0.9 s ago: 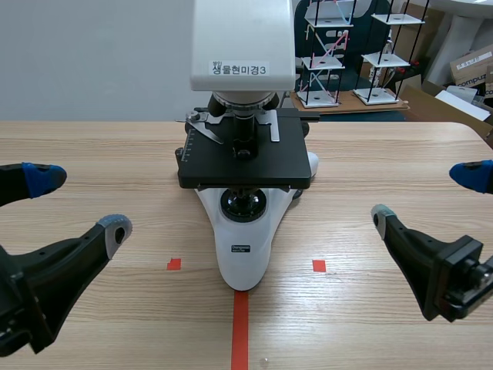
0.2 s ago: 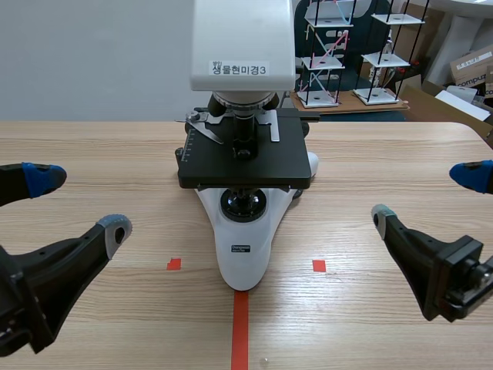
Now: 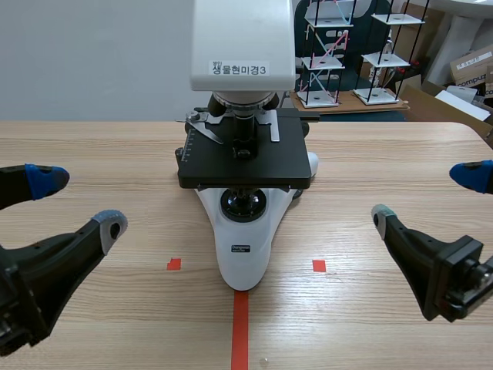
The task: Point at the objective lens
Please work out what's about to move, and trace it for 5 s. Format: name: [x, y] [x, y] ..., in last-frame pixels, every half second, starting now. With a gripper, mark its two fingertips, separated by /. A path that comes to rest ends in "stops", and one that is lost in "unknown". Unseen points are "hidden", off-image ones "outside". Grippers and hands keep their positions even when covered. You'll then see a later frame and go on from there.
robot's left gripper: [71, 180]/[116, 213] [93, 154]/[93, 154] [128, 145]/[128, 145] [160, 144]/[160, 144] [178, 141]/[178, 141] [192, 145]/[192, 145] stops

